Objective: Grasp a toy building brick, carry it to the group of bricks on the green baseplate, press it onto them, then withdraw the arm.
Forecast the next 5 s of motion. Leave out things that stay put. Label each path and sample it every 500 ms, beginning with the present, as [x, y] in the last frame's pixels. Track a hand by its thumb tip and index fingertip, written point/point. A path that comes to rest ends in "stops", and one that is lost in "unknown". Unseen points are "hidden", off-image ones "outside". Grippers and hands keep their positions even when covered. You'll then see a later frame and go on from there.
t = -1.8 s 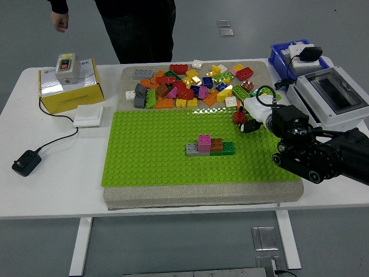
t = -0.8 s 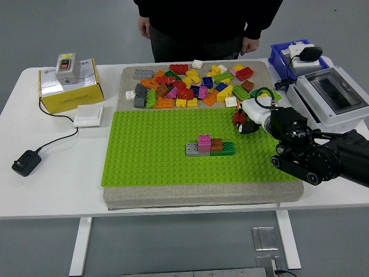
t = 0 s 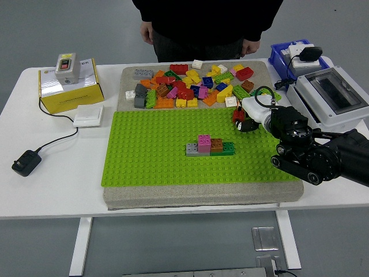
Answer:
small red square brick: [239, 116] [239, 112] [239, 113] [222, 128] [217, 135] [217, 138] [216, 139] [215, 140] stops
white and black robot hand: [236, 121]/[239, 109] [237, 117]/[239, 104] [238, 119]/[238, 106] [222, 133]/[220, 120] [217, 140]/[215, 127] [217, 143]/[215, 130] [215, 144]/[213, 131] [214, 146]/[212, 133] stops
human hand on the left: [152, 40]/[152, 44] [152, 40]/[153, 43] [152, 40]/[152, 43] [151, 39]/[151, 43] [150, 39]/[150, 43] [150, 39]/[150, 43] [150, 39]/[150, 43] [149, 39]/[150, 43] [149, 39]/[150, 44] [150, 63]/[146, 74] [151, 100]/[140, 121]
human hand on the right: [242, 57]/[246, 54] [242, 57]/[246, 55] [241, 56]/[245, 54] [240, 55]/[244, 54] [240, 55]/[244, 54] [239, 55]/[243, 54] [239, 55]/[243, 54] [239, 55]/[243, 54] [239, 55]/[243, 54] [241, 72]/[247, 80] [244, 98]/[254, 119]

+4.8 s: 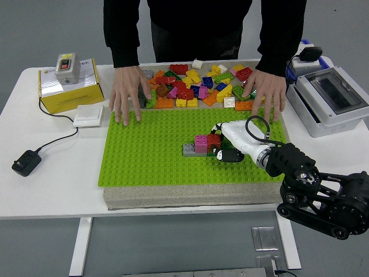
white and black robot hand: [213, 146]/[211, 133] [213, 146]/[211, 134] [213, 147]/[211, 134] [213, 147]/[211, 134] [213, 147]/[211, 134] [213, 146]/[209, 132] [211, 148]/[209, 132] [211, 149]/[209, 133] [212, 148]/[211, 132] [213, 147]/[213, 129] [216, 142]/[215, 124]

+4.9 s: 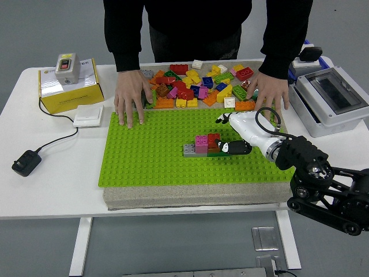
white and black robot hand: [216, 141]/[216, 122] [216, 145]/[212, 132] [220, 140]/[214, 135] [219, 141]/[213, 137] [218, 142]/[212, 138] [216, 144]/[211, 138] [217, 144]/[212, 139] [218, 144]/[212, 139] [218, 144]/[212, 140] [220, 116]/[213, 113] [260, 92]/[251, 88]
human hand on the left: [152, 102]/[141, 123] [152, 102]/[141, 123] [152, 102]/[141, 123] [152, 102]/[141, 123] [152, 102]/[141, 123] [152, 102]/[142, 123] [152, 102]/[142, 123] [151, 102]/[142, 123] [141, 84]/[132, 104] outside outside
human hand on the right: [247, 98]/[255, 120] [247, 98]/[255, 120] [247, 98]/[255, 120] [247, 98]/[255, 120] [247, 98]/[255, 120] [247, 98]/[255, 120] [247, 98]/[255, 120] [247, 99]/[255, 121] [243, 105]/[256, 121] [165, 48]/[179, 51] outside

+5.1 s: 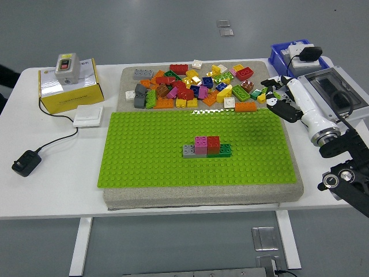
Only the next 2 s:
white and black robot hand: [270, 88]/[261, 83] [298, 78]/[295, 63] [306, 73]/[300, 58] [308, 72]/[301, 57] [309, 71]/[301, 56]

